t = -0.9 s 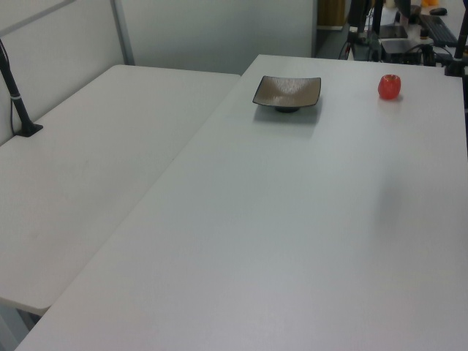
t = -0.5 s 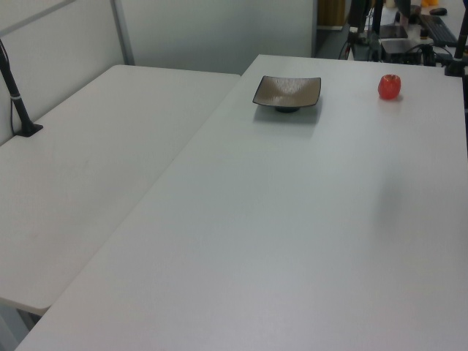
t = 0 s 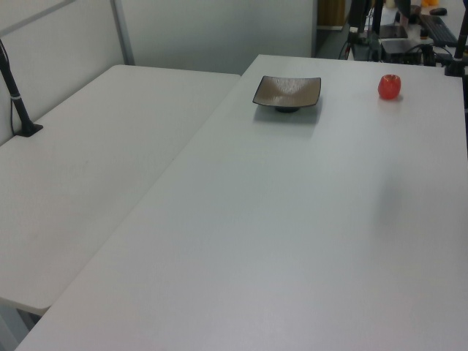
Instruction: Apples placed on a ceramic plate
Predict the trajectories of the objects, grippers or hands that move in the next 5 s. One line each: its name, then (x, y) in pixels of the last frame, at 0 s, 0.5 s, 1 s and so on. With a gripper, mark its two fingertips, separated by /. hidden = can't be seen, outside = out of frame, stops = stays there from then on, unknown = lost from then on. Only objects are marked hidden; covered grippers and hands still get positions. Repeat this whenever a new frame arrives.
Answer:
red apple: (389, 87) (389, 87) (389, 87) (389, 87) (389, 87) (389, 87) (389, 87) (389, 87) (390, 88) (390, 87) (387, 74)
gripper: (360, 33)/(354, 43) (357, 34)/(359, 45) (361, 33)/(365, 44) (382, 17)/(385, 27) (389, 21)/(391, 33) (388, 46)/(391, 59) (387, 63)/(390, 78) (388, 72)/(392, 88) (387, 82)/(391, 98) (389, 86)/(394, 99) (388, 75)/(393, 88)

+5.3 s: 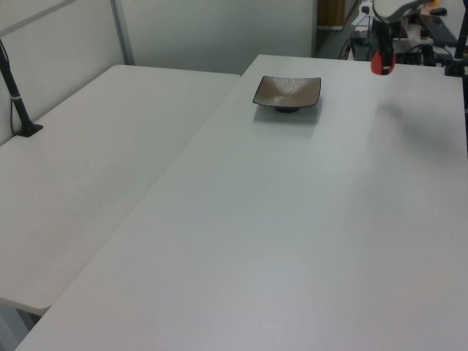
red apple: (383, 62) (364, 52) (343, 49) (307, 65) (293, 84) (291, 91) (287, 92) stops
gripper: (382, 62)/(385, 74) (369, 48)/(369, 57) (343, 48)/(341, 59) (308, 65)/(304, 77) (293, 85)/(289, 98) (294, 90)/(288, 103) (295, 87)/(287, 103) (292, 54)/(283, 70) (329, 15)/(316, 25) (383, 3)/(367, 8) (383, 20)/(371, 27)

